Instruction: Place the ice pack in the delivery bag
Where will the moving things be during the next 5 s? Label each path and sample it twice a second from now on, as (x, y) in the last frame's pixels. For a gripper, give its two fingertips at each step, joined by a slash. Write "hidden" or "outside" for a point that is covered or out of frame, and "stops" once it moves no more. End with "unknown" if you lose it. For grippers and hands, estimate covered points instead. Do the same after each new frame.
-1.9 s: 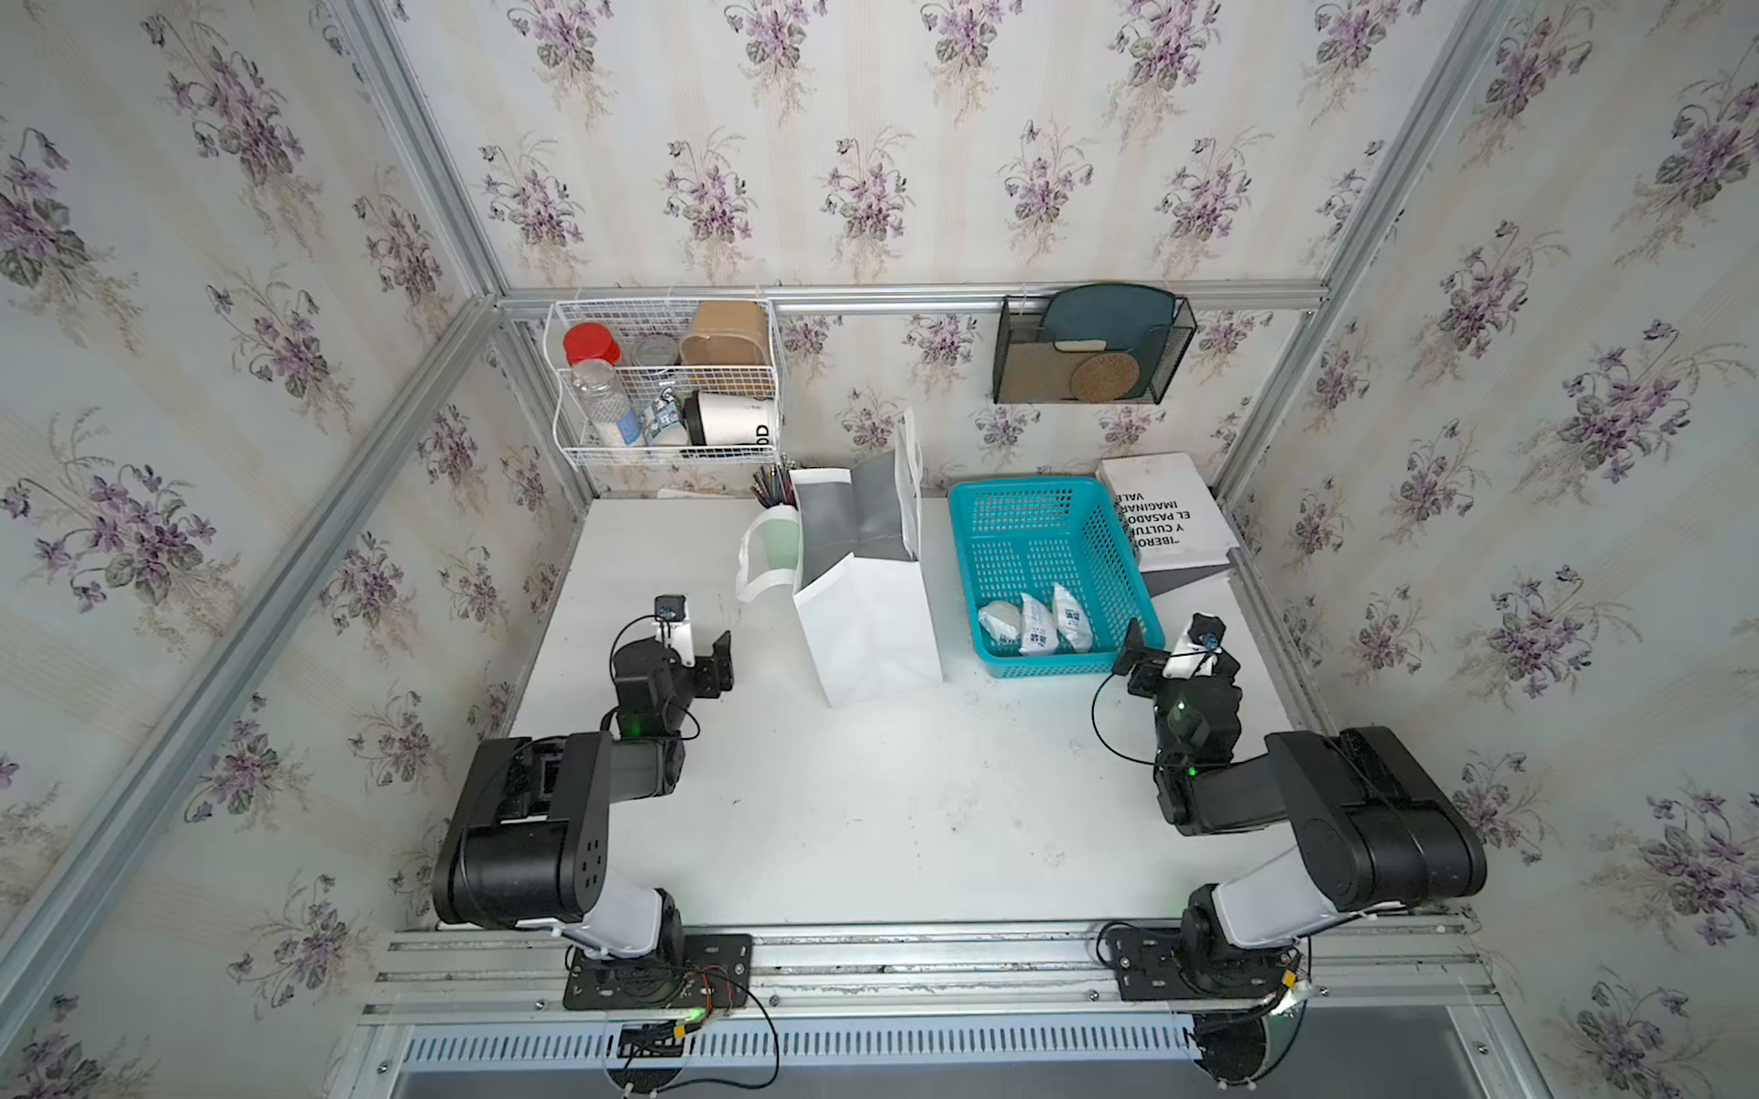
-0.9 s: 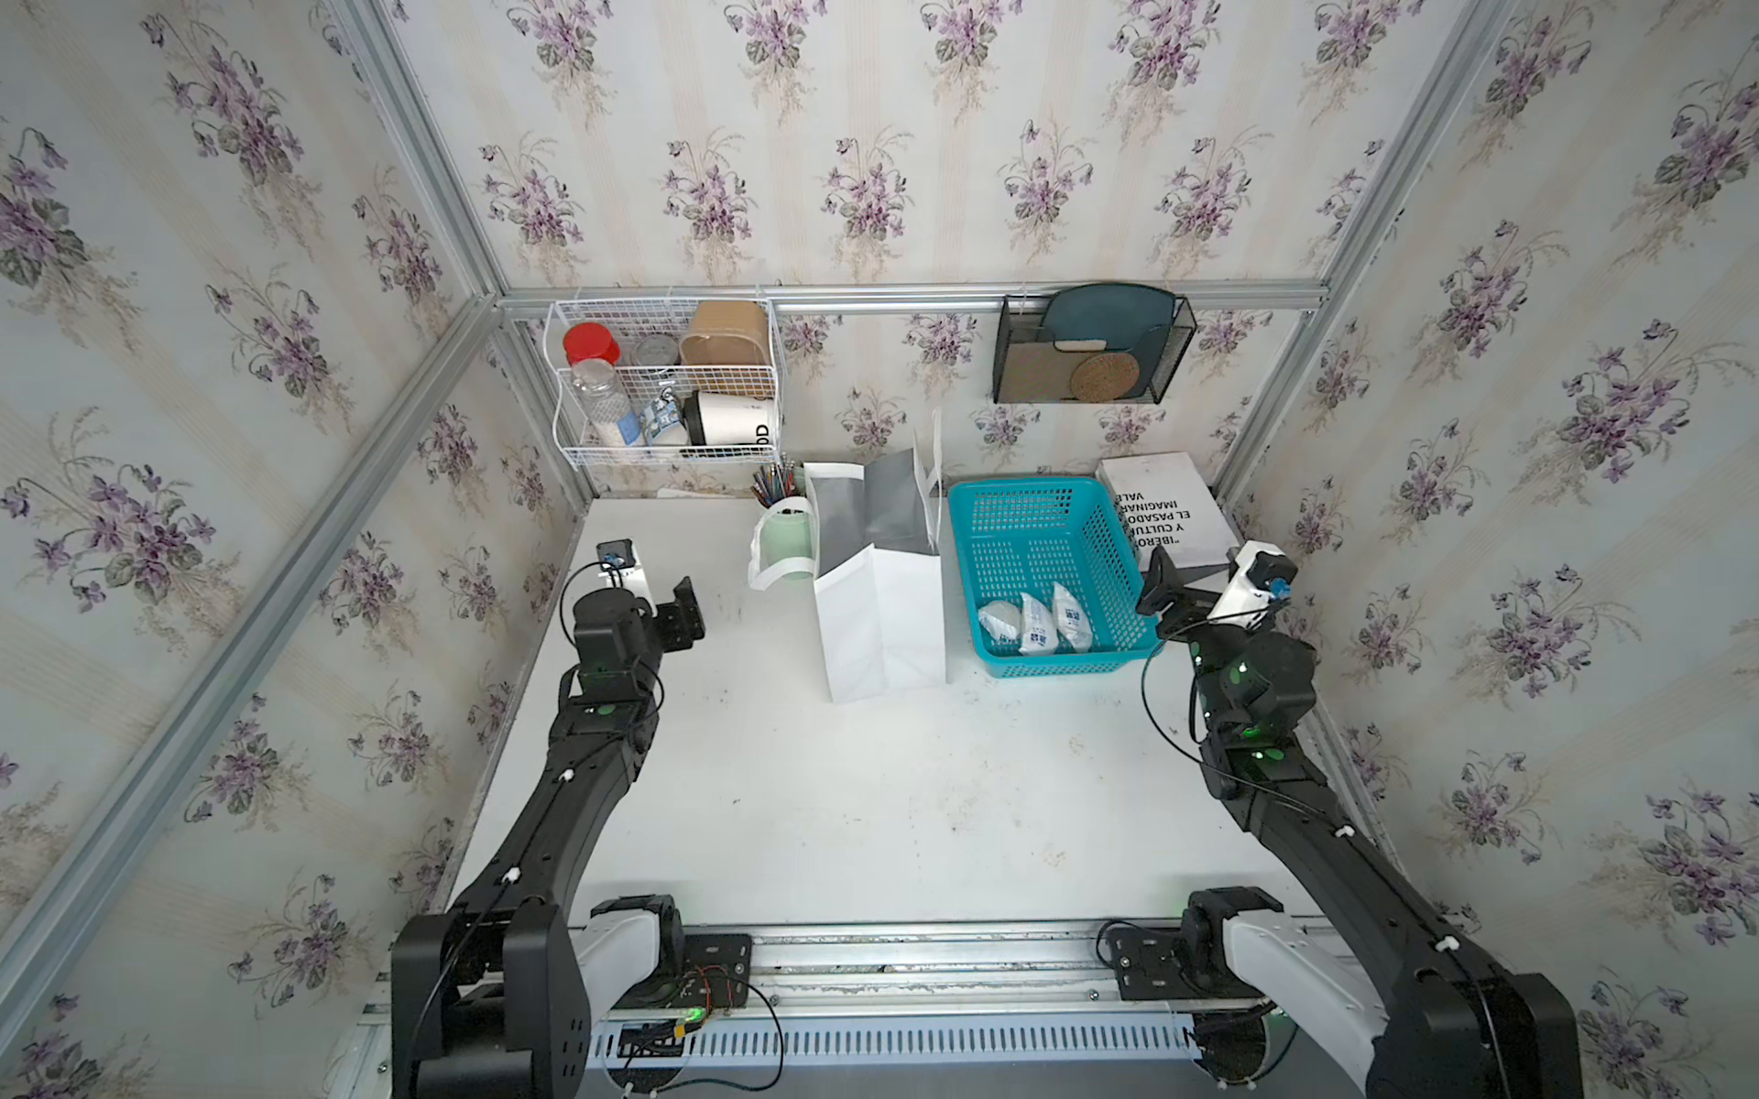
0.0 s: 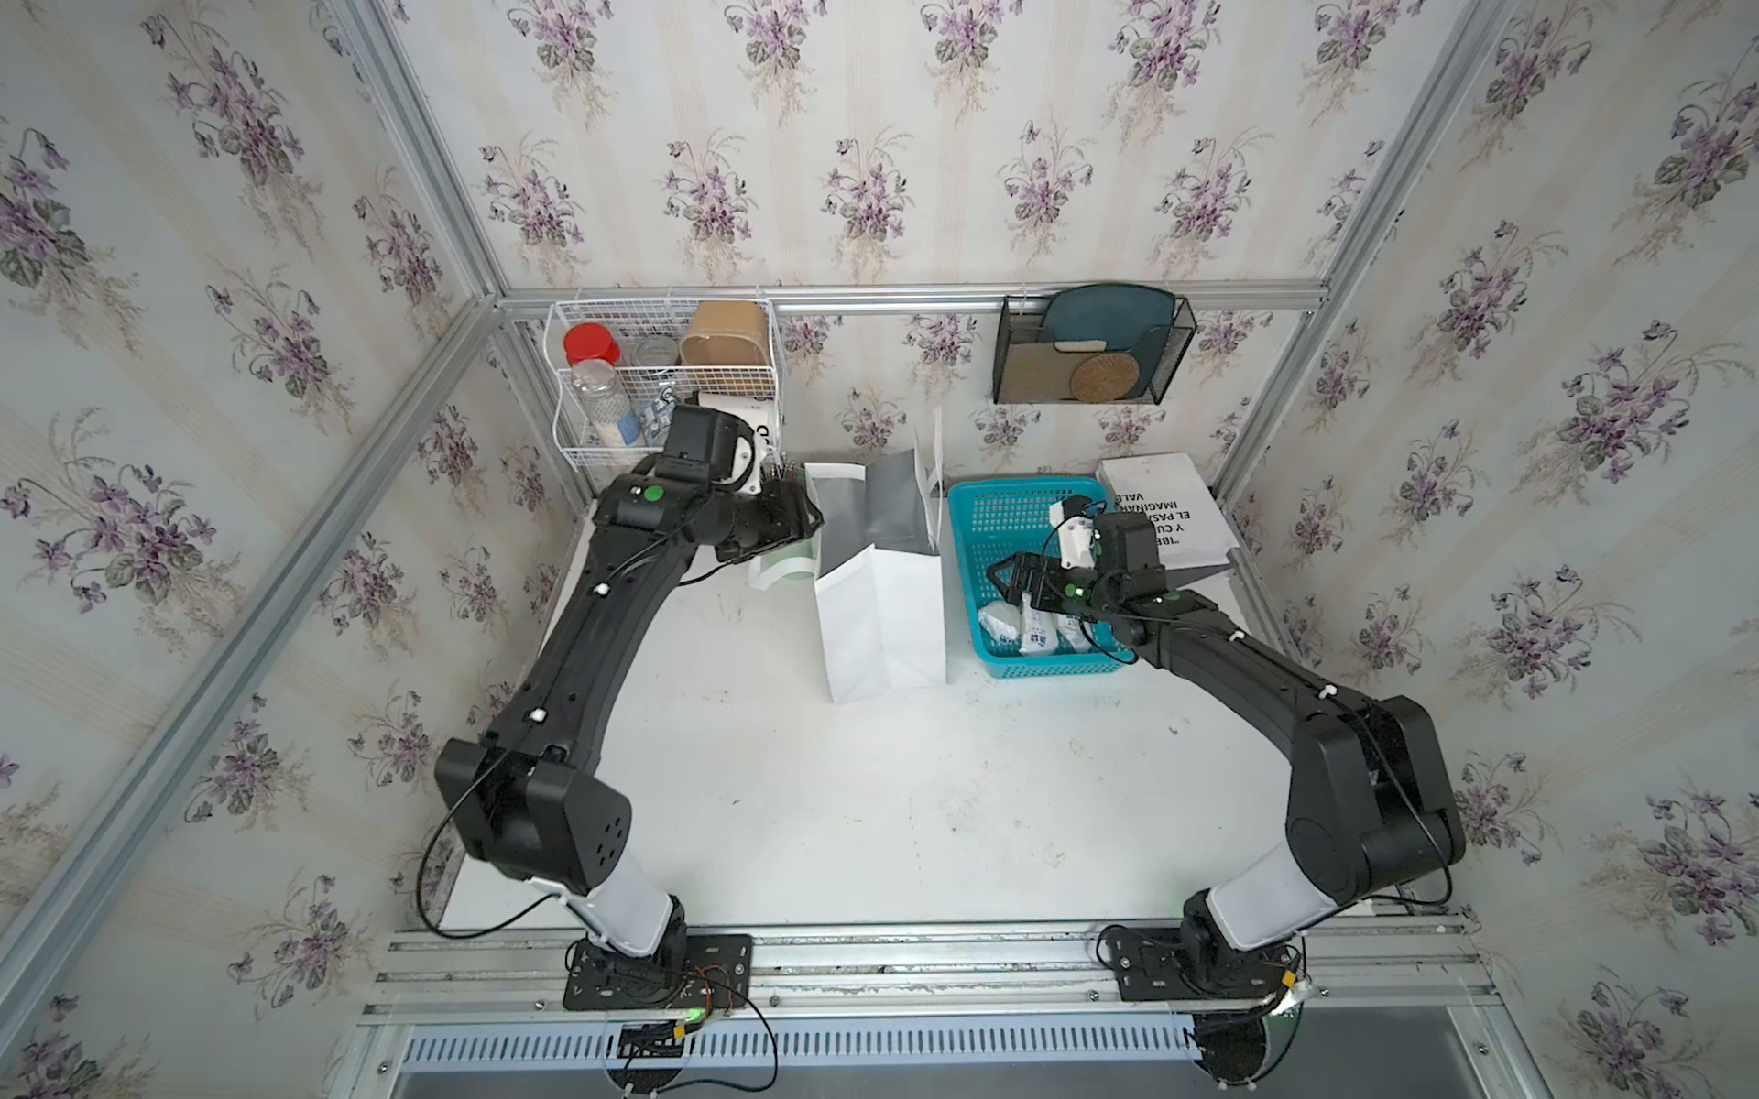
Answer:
white insulated delivery bag: (877, 574) (873, 576) (847, 602) (795, 638) (798, 638) (804, 639) (809, 640) (828, 640) (844, 631) stops
white ice pack: (1000, 624) (1000, 624) (1000, 624) (1000, 624) (1000, 624) (1000, 624) (1008, 619) (1029, 559) (925, 583) hidden hidden
robot's left gripper: (779, 534)/(820, 519) (815, 521)/(827, 520) (810, 528)/(812, 528) (778, 580)/(780, 581) (788, 579)/(789, 579) (793, 576)/(795, 577) (797, 578)/(799, 578) (816, 569)/(817, 569) (845, 558)/(847, 558) (851, 571)/(853, 571) (864, 572)/(866, 572)
robot's right gripper: (989, 571)/(1037, 580) (993, 570)/(1042, 579) (999, 567)/(1050, 575) (993, 568)/(1043, 577) (977, 598)/(1022, 593) (985, 629)/(1024, 609) (995, 611)/(1011, 602) (1036, 552)/(1061, 543) (930, 581)/(945, 563) (913, 555)/(936, 544) (904, 568)/(928, 559)

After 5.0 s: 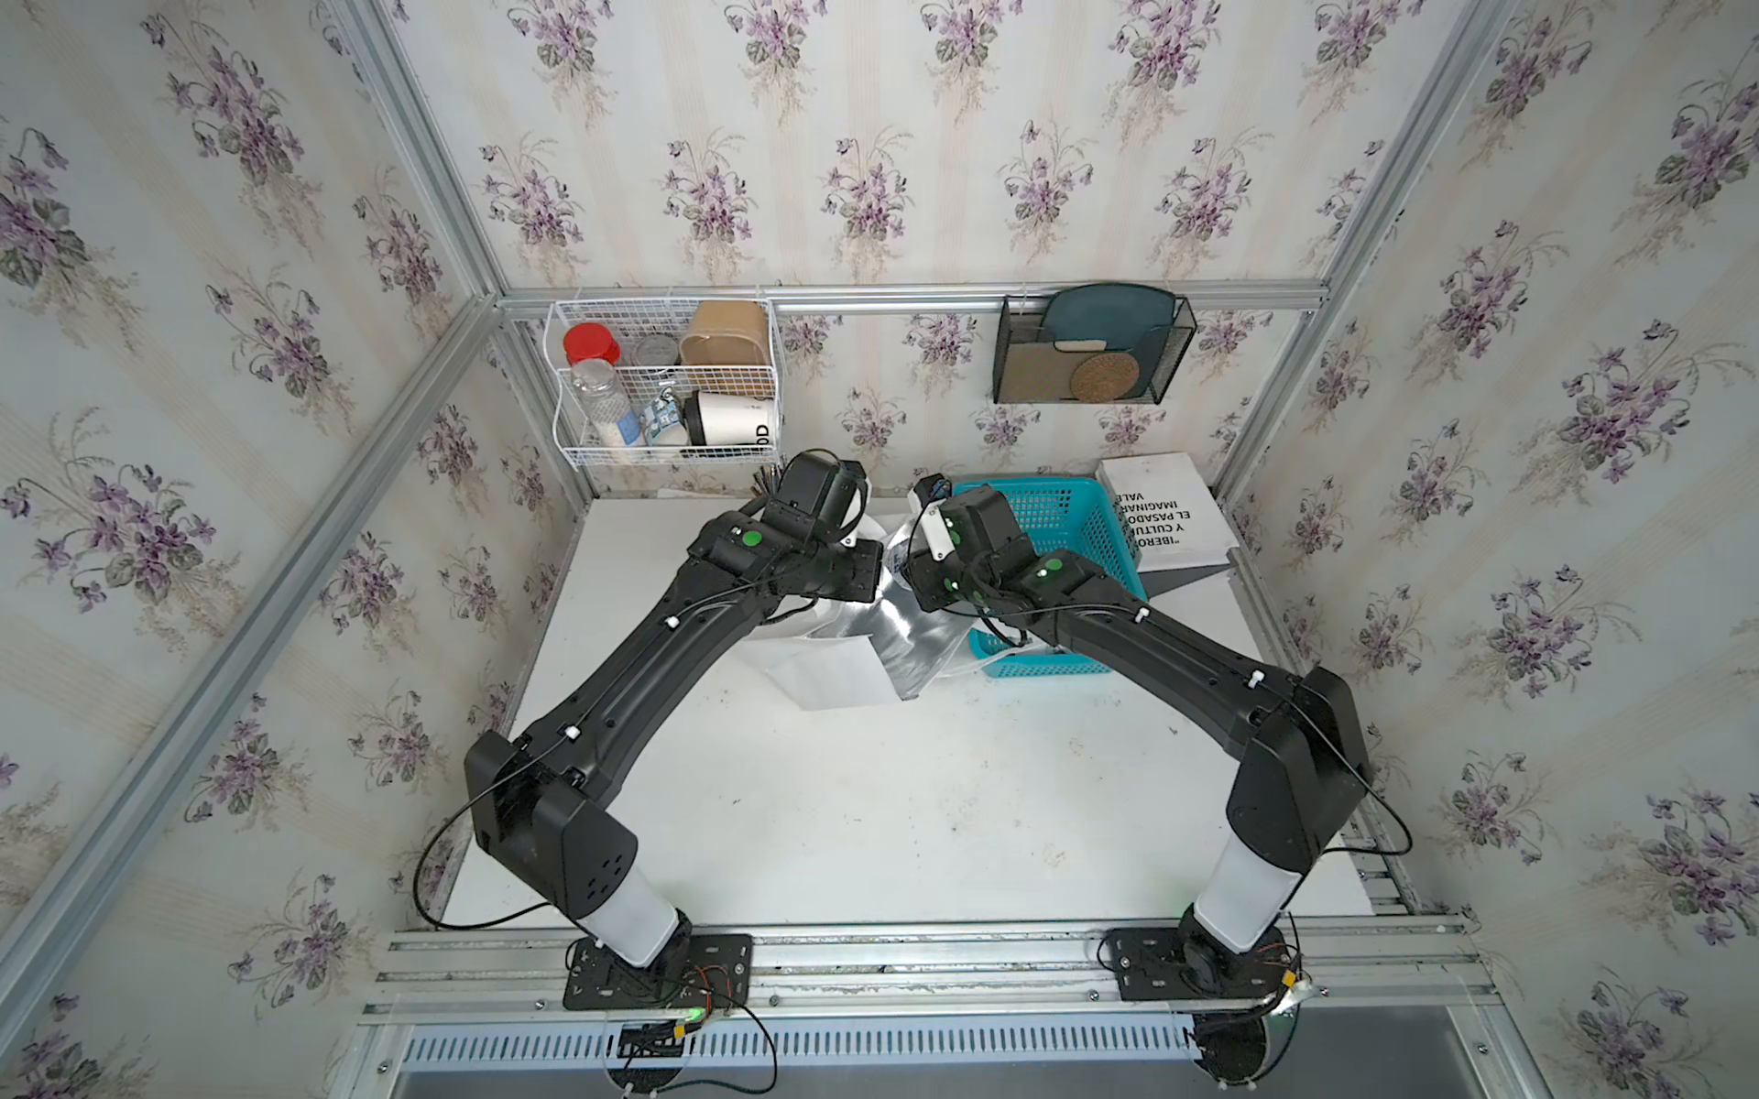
white ice pack: hidden hidden (1069, 621) (1069, 624) (1063, 621) (1033, 594) (981, 595) (904, 629) hidden hidden hidden
robot's right gripper: (904, 568)/(928, 559) (905, 569)/(943, 552) (1058, 582)/(1102, 590) (1050, 597)/(1095, 605) (1052, 607)/(1080, 610) (1076, 527)/(1092, 531) (936, 564)/(945, 564) (883, 586)/(902, 587) (879, 573)/(907, 570) (1017, 563)/(1055, 569) (1003, 621)/(1056, 630)

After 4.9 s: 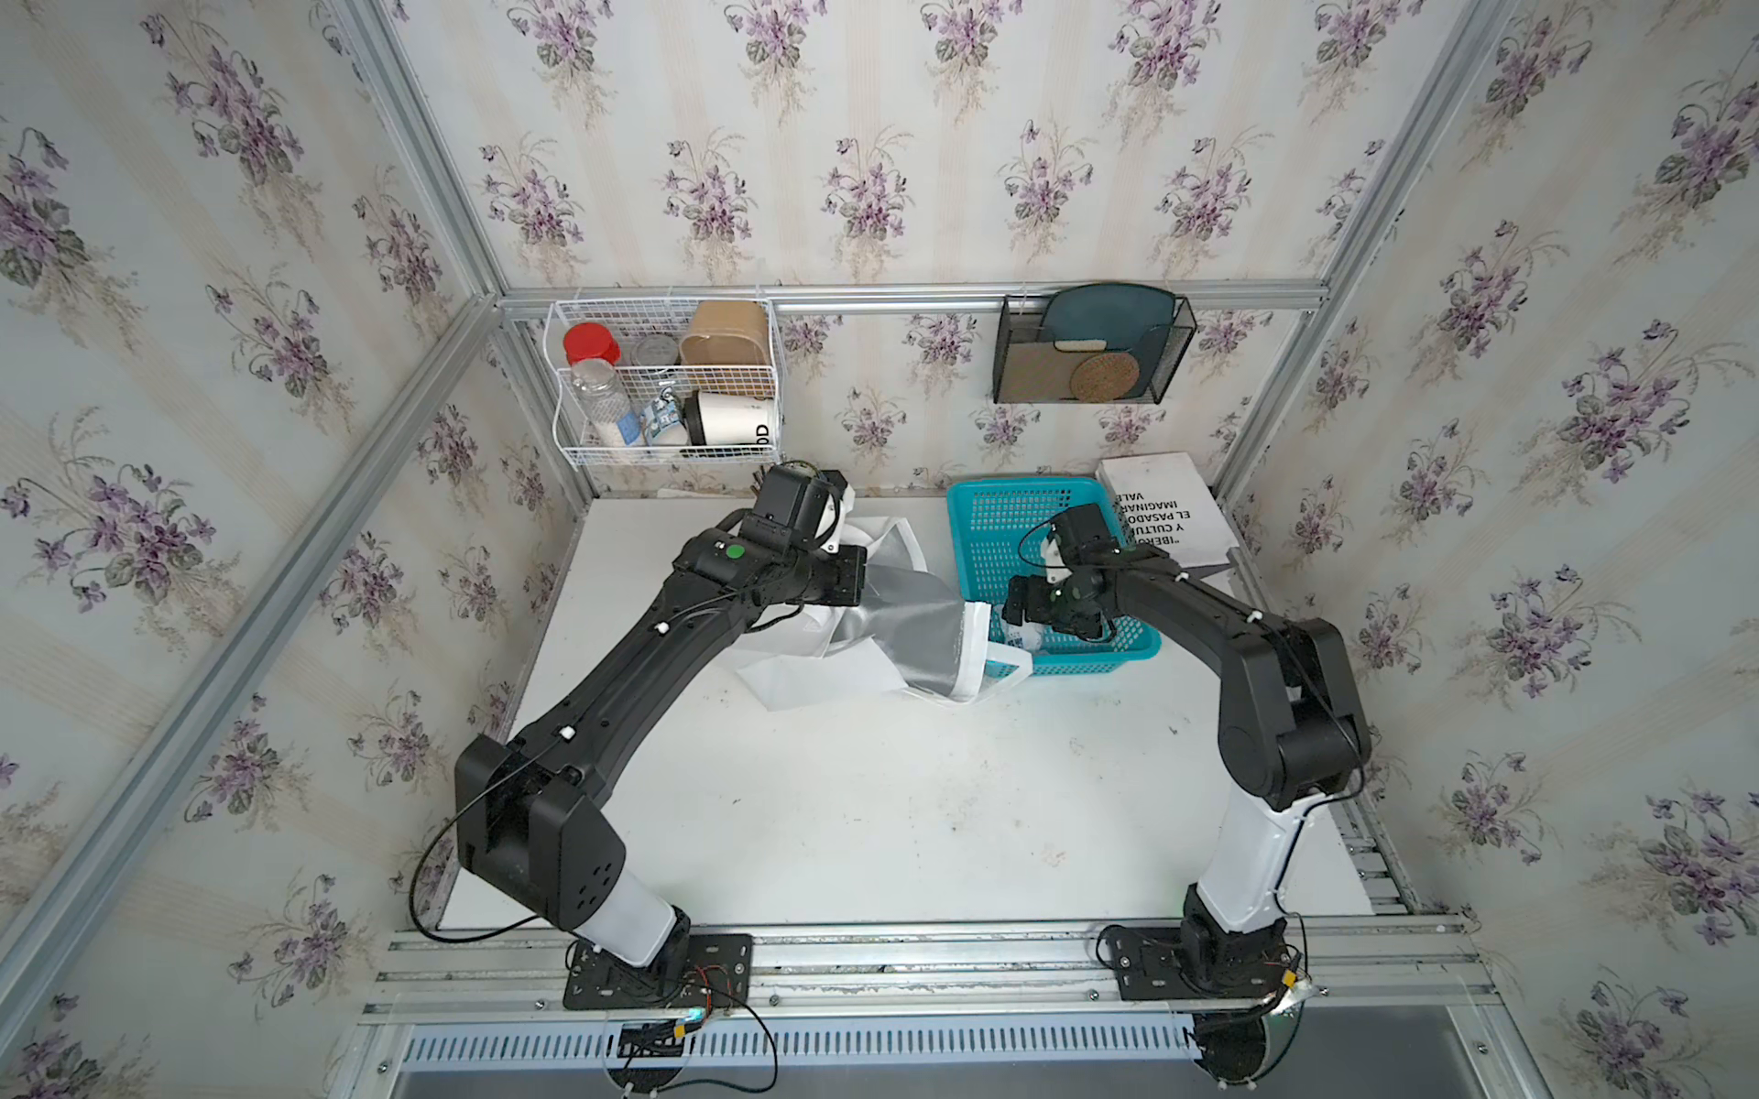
white ice pack: (1020, 629) (1025, 626) (1053, 594) (992, 597) (904, 610) (878, 625) (865, 645) hidden hidden hidden hidden
robot's right gripper: (1006, 614)/(1059, 624) (1005, 629)/(1049, 633) (1024, 600)/(1060, 604) (957, 556)/(986, 554) (887, 603)/(917, 600) (862, 612)/(892, 608) (848, 613)/(880, 613) (854, 607)/(897, 601) (979, 636)/(1012, 650) (937, 714)/(948, 767) (918, 726)/(925, 765)

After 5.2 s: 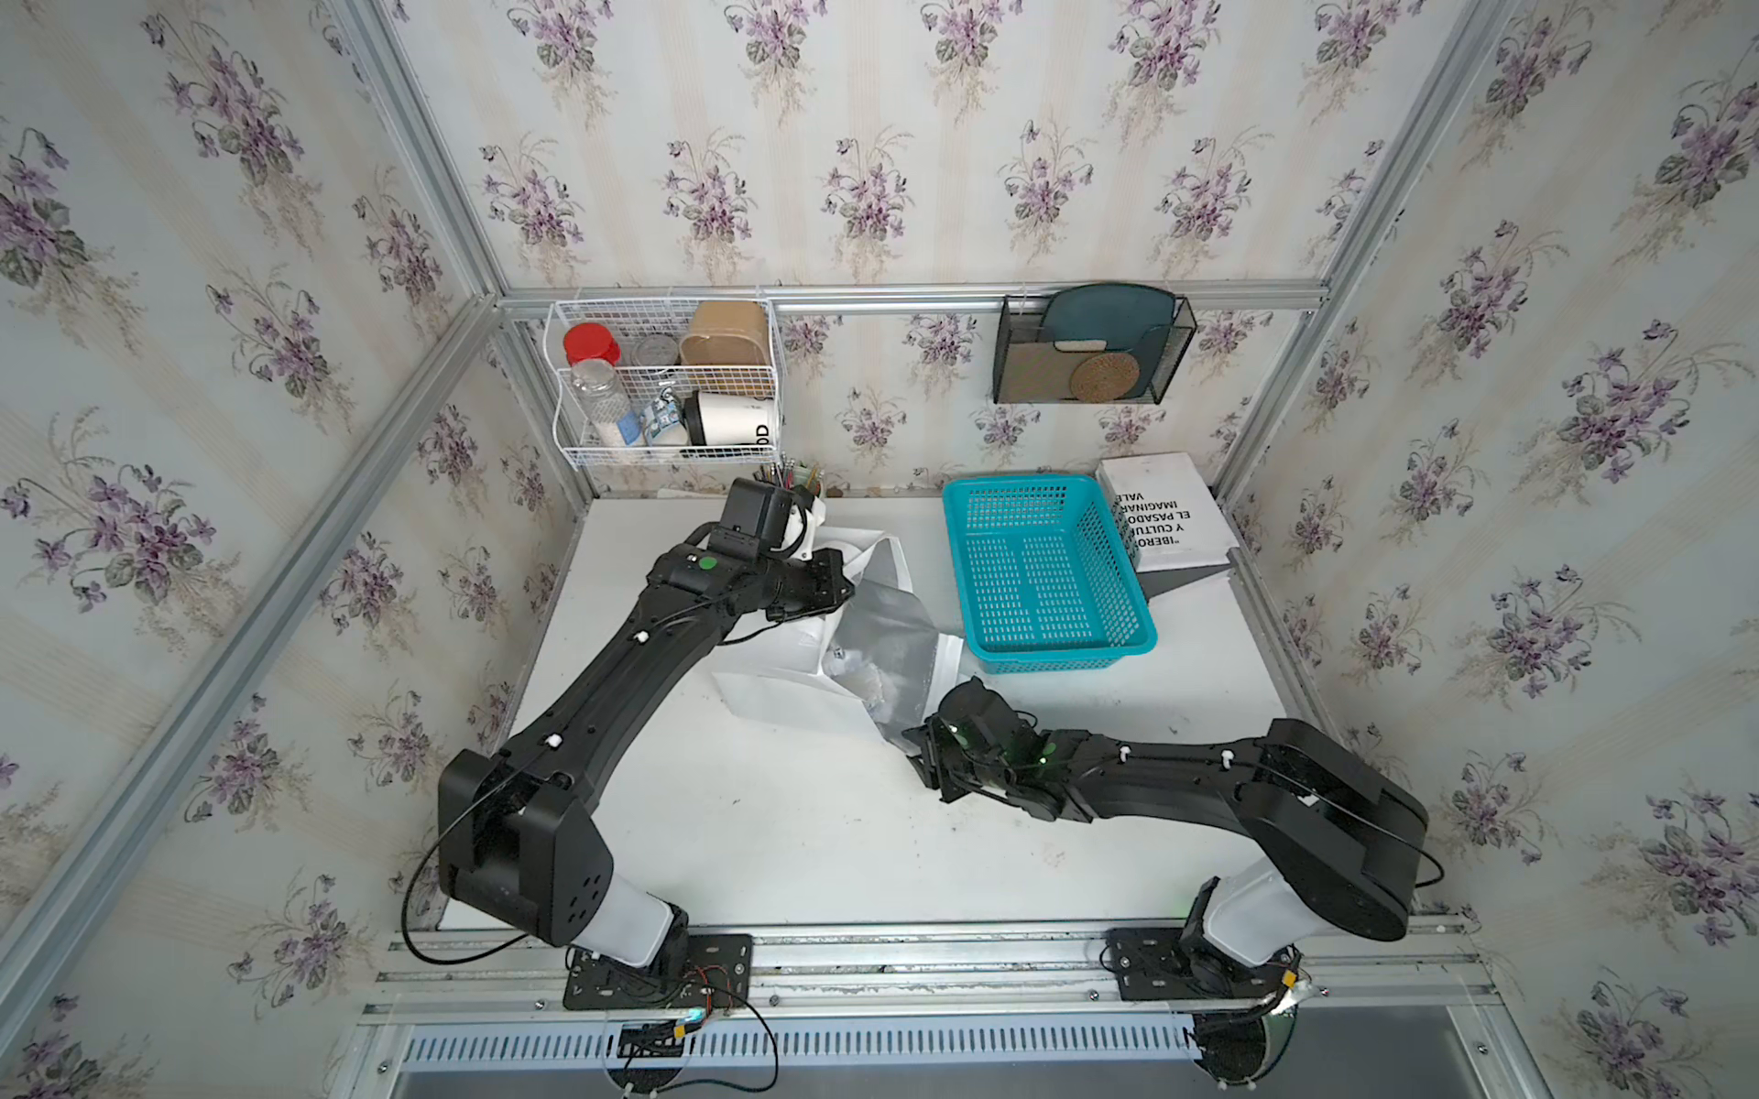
white insulated delivery bag: (841, 637) (854, 656) (868, 674) (861, 684) (903, 695) (898, 662) stops
robot's left gripper: (851, 591)/(852, 590) (834, 581)/(835, 580) (810, 620)/(811, 619) (841, 611)/(842, 610) (877, 630)/(878, 629) (850, 621)/(852, 620) (865, 633)/(866, 632) (763, 589)/(808, 580) (872, 515)/(897, 569) (941, 535)/(942, 586) (954, 558)/(954, 561)
robot's right gripper: (906, 733)/(910, 754) (906, 701)/(907, 703) (872, 591)/(874, 591) (905, 667)/(907, 666) (944, 636)/(946, 635) (944, 588)/(946, 587) (923, 666)/(925, 665) (952, 664)/(999, 635) (1046, 604)/(1093, 609) (1077, 599)/(1119, 613) (1087, 602)/(1126, 615)

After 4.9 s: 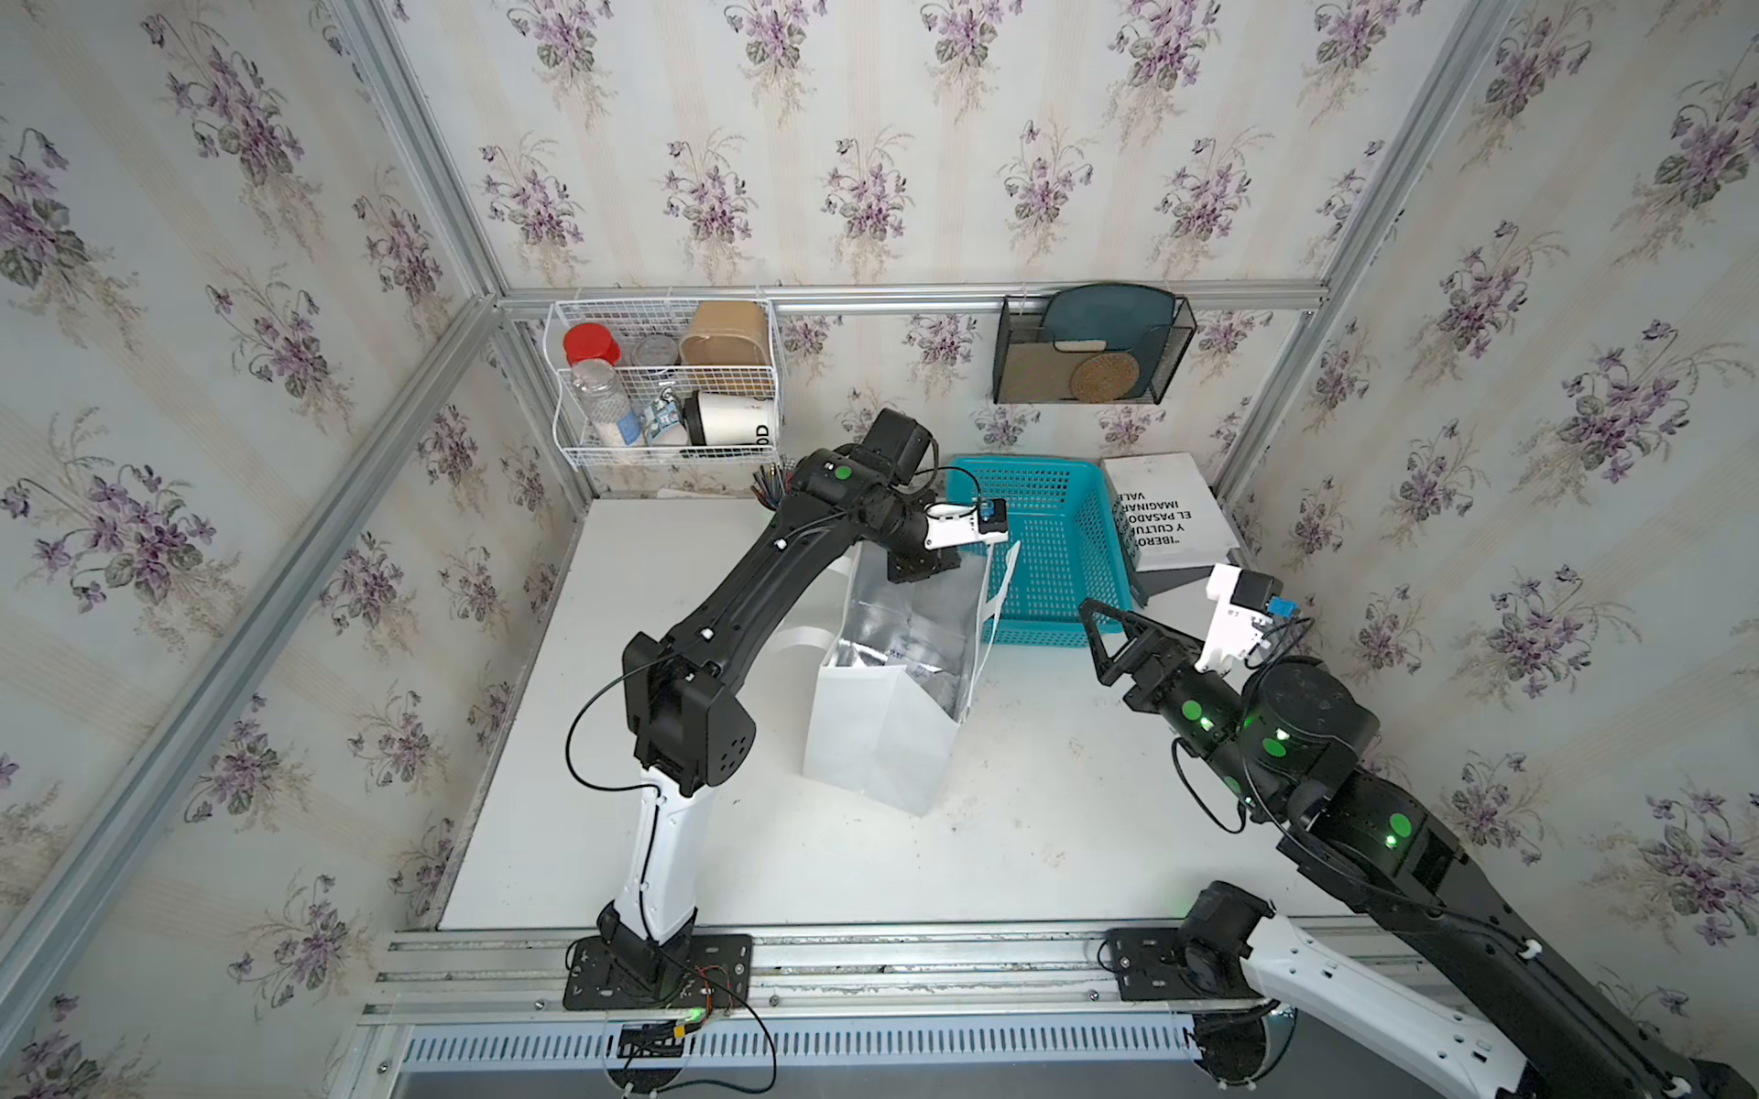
white insulated delivery bag: (896, 676) (893, 670) (867, 664) (862, 668) stops
robot's left gripper: (955, 557)/(955, 564) (907, 536)/(908, 538) (785, 579)/(787, 579) (792, 628)/(794, 627) (753, 626)/(797, 623) (723, 588)/(754, 592) (759, 592)/(770, 607) (705, 584)/(727, 604) (738, 577)/(754, 599) (756, 563)/(766, 587) (770, 570)/(774, 585)
robot's right gripper: (1084, 602)/(1124, 615) (1060, 609)/(1104, 618) (962, 617)/(1007, 628) (925, 608)/(969, 619) (925, 583)/(972, 577) (885, 557)/(915, 526) (835, 568)/(849, 537) (819, 574)/(833, 543) (793, 595)/(804, 564) stops

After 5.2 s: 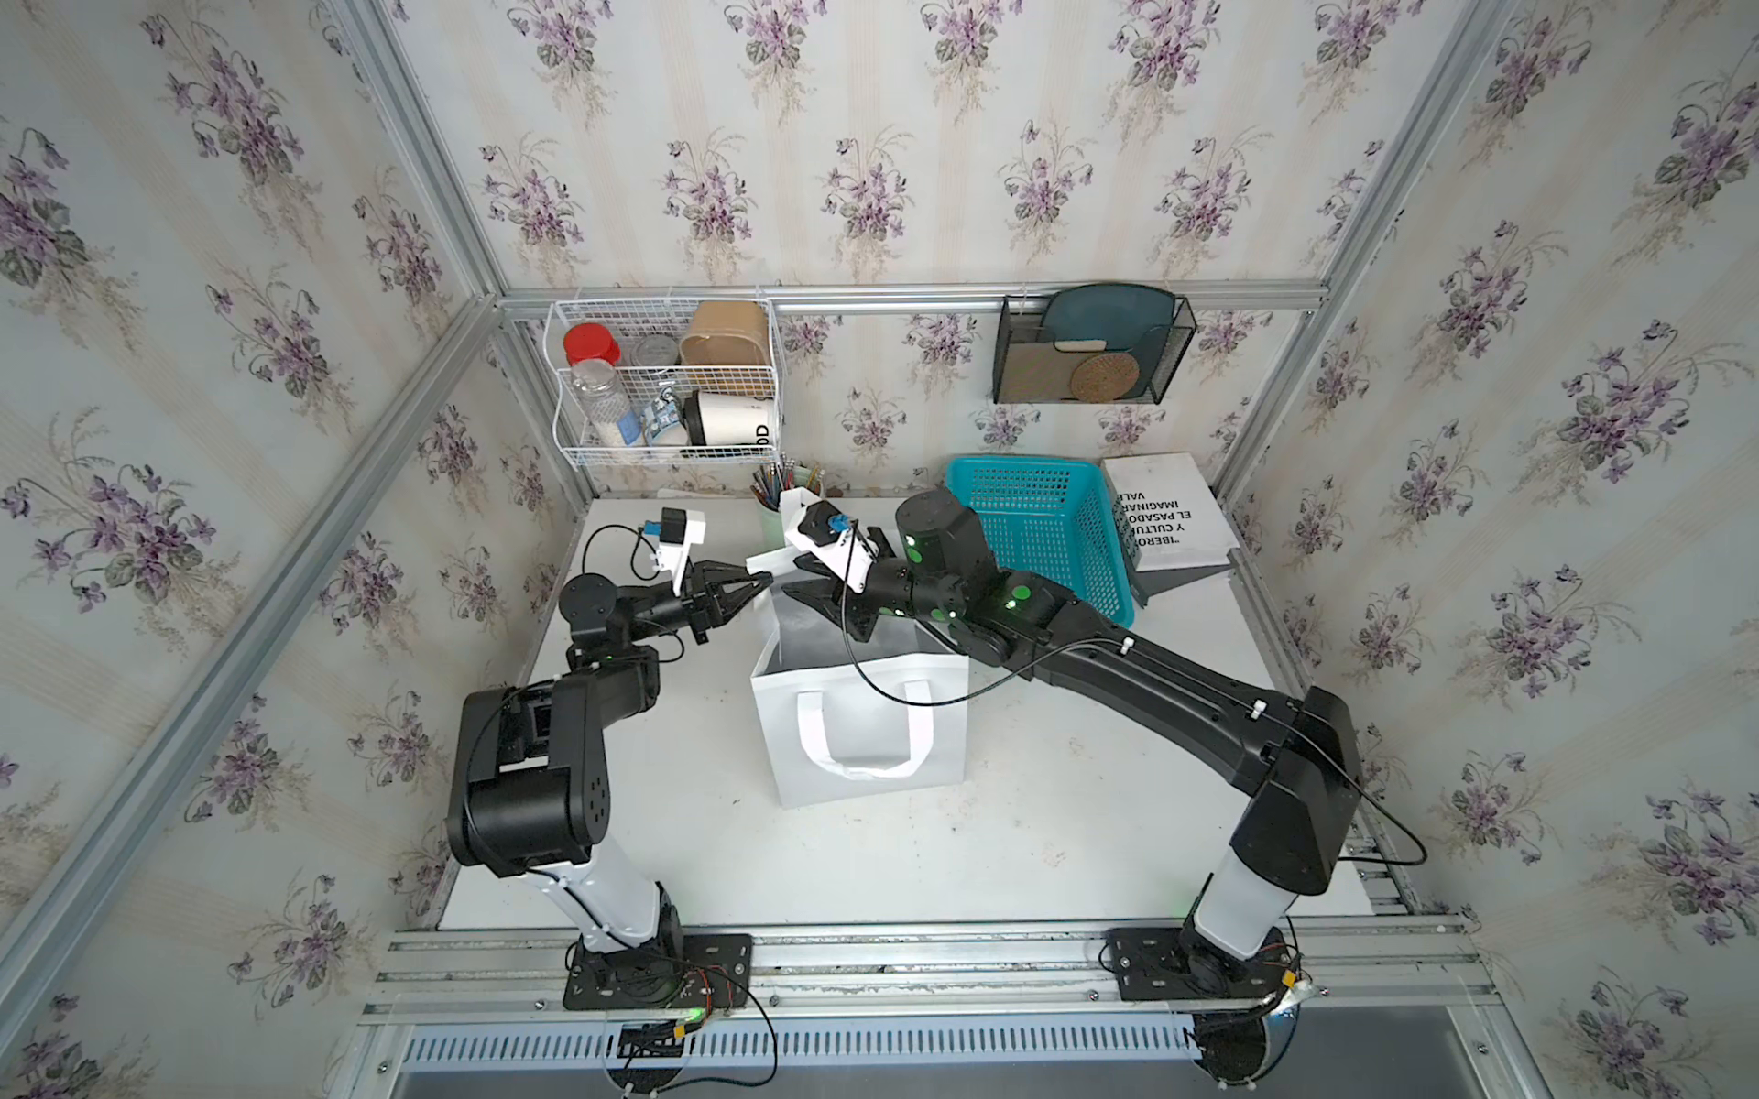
white insulated delivery bag: (858, 676) (856, 683) (856, 686) (858, 684) (859, 684) (869, 681) (883, 689) stops
robot's left gripper: (772, 576)/(772, 578) (782, 588)/(787, 604) (705, 590)/(735, 617) (724, 586)/(747, 613) (775, 600)/(783, 626) (786, 611)/(788, 616) (799, 620)/(799, 621) stops
robot's right gripper: (784, 589)/(796, 564) (784, 583)/(791, 568) (794, 592)/(801, 574) (771, 613)/(776, 594) (777, 611)/(782, 593) (788, 603)/(795, 585) (774, 612)/(780, 593) (781, 606)/(789, 586) stops

